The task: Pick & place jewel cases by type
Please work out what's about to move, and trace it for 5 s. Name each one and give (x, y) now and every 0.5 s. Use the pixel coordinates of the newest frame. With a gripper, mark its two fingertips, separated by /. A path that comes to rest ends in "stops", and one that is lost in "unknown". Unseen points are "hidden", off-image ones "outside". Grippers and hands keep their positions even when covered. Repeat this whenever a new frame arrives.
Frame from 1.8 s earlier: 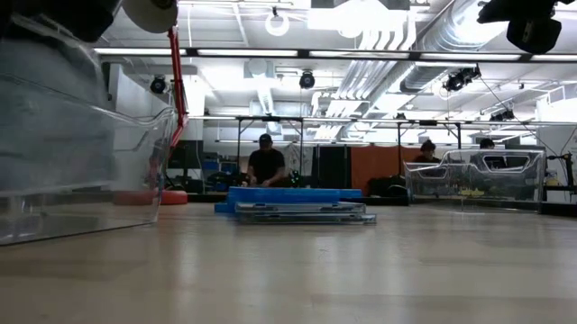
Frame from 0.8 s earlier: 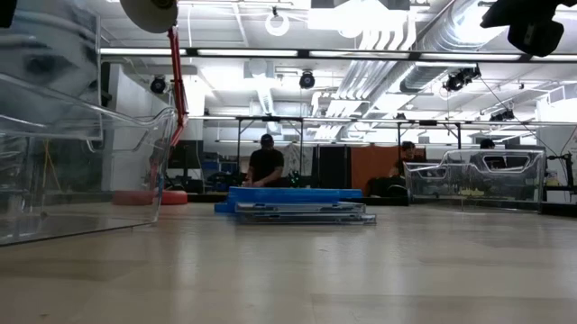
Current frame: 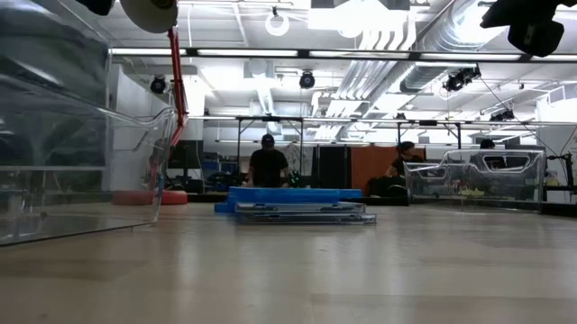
dark glossy disc case: (47, 90) (59, 91) (58, 108) (54, 129) (54, 157) (58, 190) (61, 223) stops
robot's left gripper: outside outside outside outside outside outside outside (110, 2)/outside (171, 7)/outside (259, 45)/(272, 18) (265, 73)/(276, 44)
robot's right gripper: (483, 21)/(482, 23) (483, 21)/(483, 23) (483, 21)/(483, 23) (484, 23)/(484, 25) (485, 25)/(485, 27) (485, 27)/(485, 29) (485, 27)/(485, 29) (486, 27)/(485, 29) (483, 29)/(483, 31) (470, 50)/(470, 51) (473, 80)/(474, 81)

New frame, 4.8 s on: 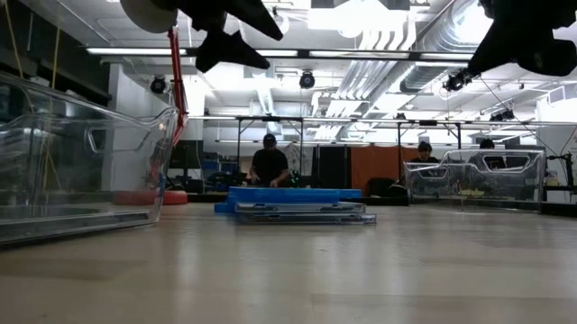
robot's left gripper: (269, 63)/(281, 33) (253, 88)/(261, 57) (204, 73)/(209, 43) (236, 97)/(243, 70) (264, 118)/(270, 93) (269, 136)/(273, 110) (270, 139)/(275, 112) stops
robot's right gripper: (470, 68)/(471, 70) (475, 80)/(475, 81) (459, 53)/(460, 54) (420, 87)/(421, 88) (397, 144)/(398, 145) (387, 155)/(388, 157) (361, 175)/(365, 181) (352, 168)/(370, 190) (344, 179)/(361, 203) (331, 183)/(348, 206) (330, 190)/(344, 205)

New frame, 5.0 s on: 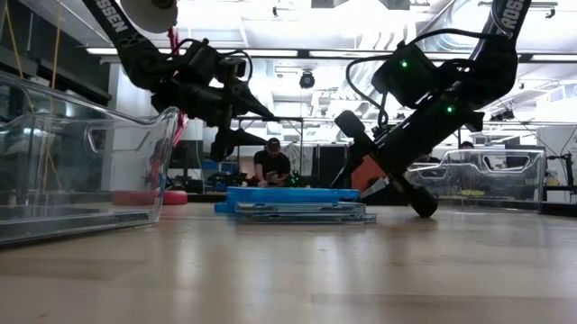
blue Blu-ray case: (292, 193) (288, 190) (281, 182) (268, 160) (269, 104) (287, 19) hidden (347, 0) (386, 7) (418, 9) (426, 14)
robot's left gripper: (268, 143)/(274, 116) (268, 142)/(273, 116) (271, 135)/(275, 108) (273, 133)/(277, 106) (276, 116)/(277, 91) (275, 107)/(275, 83) (275, 108)/(275, 84) (275, 108)/(275, 84) (275, 107)/(275, 84) (275, 111)/(275, 88) (279, 110)/(278, 86)
robot's right gripper: (330, 190)/(344, 205) (332, 191)/(337, 198) (320, 175)/(325, 182) (307, 150)/(308, 154) (295, 101)/(296, 105) (308, 22)/(307, 26) outside outside outside outside outside

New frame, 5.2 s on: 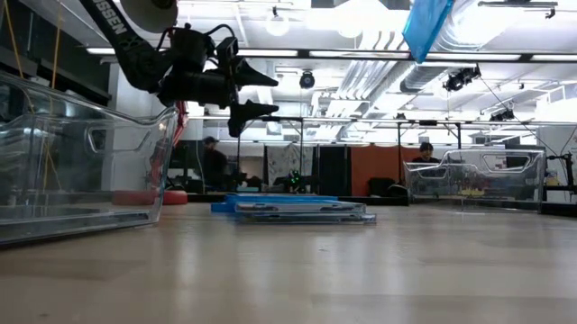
blue Blu-ray case: (428, 15) (426, 25) (430, 74) (441, 112) (453, 143) (457, 156) (458, 162) (456, 163) (469, 184) stops
robot's right gripper: outside (443, 3)/(445, 4) (442, 46)/(444, 47) (459, 92)/(461, 92) (467, 113)/(469, 113) (463, 118)/(466, 118) (461, 117)/(467, 117) (454, 112)/(470, 111) (423, 93)/(439, 96) (389, 71)/(402, 79) (365, 61)/(375, 73)

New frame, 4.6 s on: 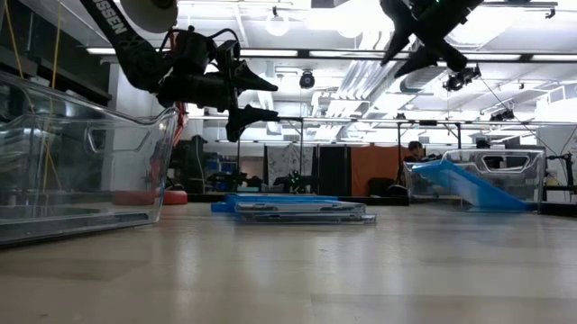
robot's left gripper: (278, 115)/(279, 90) (276, 120)/(277, 95) (276, 111)/(272, 82) (275, 110)/(269, 75) (267, 139)/(266, 103) (258, 166)/(266, 139) (254, 174)/(268, 150) (226, 194)/(249, 174) (221, 205)/(246, 186) (241, 208)/(265, 185) (249, 203)/(272, 178)
robot's right gripper: (380, 66)/(392, 75) (360, 66)/(371, 79) (347, 120)/(363, 131) (338, 148)/(355, 160) (340, 163)/(357, 174) (339, 161)/(361, 174) (342, 170)/(365, 182) (344, 172)/(368, 183) (350, 175)/(373, 185) (346, 173)/(370, 183) (348, 197)/(374, 207)

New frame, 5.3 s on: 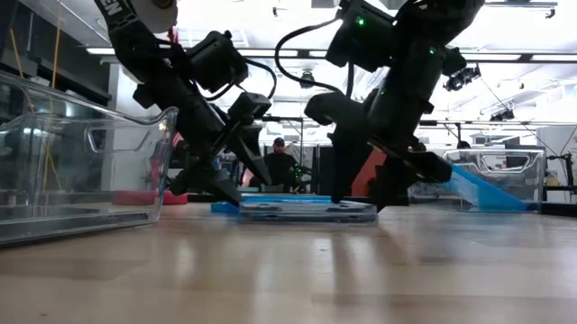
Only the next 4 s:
clear CD jewel case: (307, 208) (295, 201) (291, 192) (288, 182) (286, 173) (287, 171) (289, 171) (295, 173) (301, 173)
clear CD jewel case: (307, 218) (296, 211) (294, 202) (293, 192) (291, 182) (292, 180) (295, 179) (300, 181) (308, 181)
robot's left gripper: (248, 203)/(271, 179) (247, 203)/(270, 179) (246, 204)/(269, 180) (246, 204)/(269, 180) (246, 204)/(269, 180) (247, 204)/(270, 179) (247, 204)/(270, 179) (246, 205)/(267, 183) (238, 210)/(253, 197)
robot's right gripper: (333, 201)/(359, 214) (325, 185)/(351, 201) (321, 164)/(346, 182) (317, 140)/(340, 160) (311, 133)/(334, 154) (311, 125)/(332, 144) (324, 136)/(328, 139) (330, 139)/(331, 140) (333, 138)/(333, 138)

